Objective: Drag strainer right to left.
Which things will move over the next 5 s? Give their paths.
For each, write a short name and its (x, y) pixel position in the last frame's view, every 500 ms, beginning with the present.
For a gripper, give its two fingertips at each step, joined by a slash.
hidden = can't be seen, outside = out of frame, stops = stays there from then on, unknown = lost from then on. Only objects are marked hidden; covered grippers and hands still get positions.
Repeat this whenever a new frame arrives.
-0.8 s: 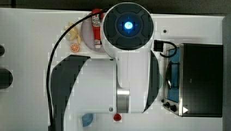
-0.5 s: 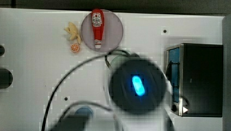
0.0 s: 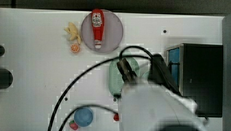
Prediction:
green oval strainer: (124, 76) (124, 76) (124, 76) (124, 76) (116, 76) (106, 76) (94, 77) (82, 79) (70, 80) (61, 81) (53, 82)
gripper: (138, 95)/(125, 69) (124, 88)/(118, 71) (118, 95)/(116, 80) (117, 86)/(116, 71) (111, 90)/(110, 76) (97, 88)/(96, 73) (81, 83)/(80, 69) (70, 85)/(69, 70) (58, 86)/(57, 71) (40, 84)/(41, 69) (38, 87)/(39, 72)

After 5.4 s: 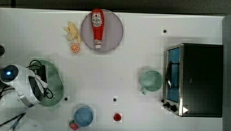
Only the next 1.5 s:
gripper: (44, 92)/(43, 78) (55, 76)/(45, 58) (172, 75)/(159, 48) (186, 88)/(175, 63)

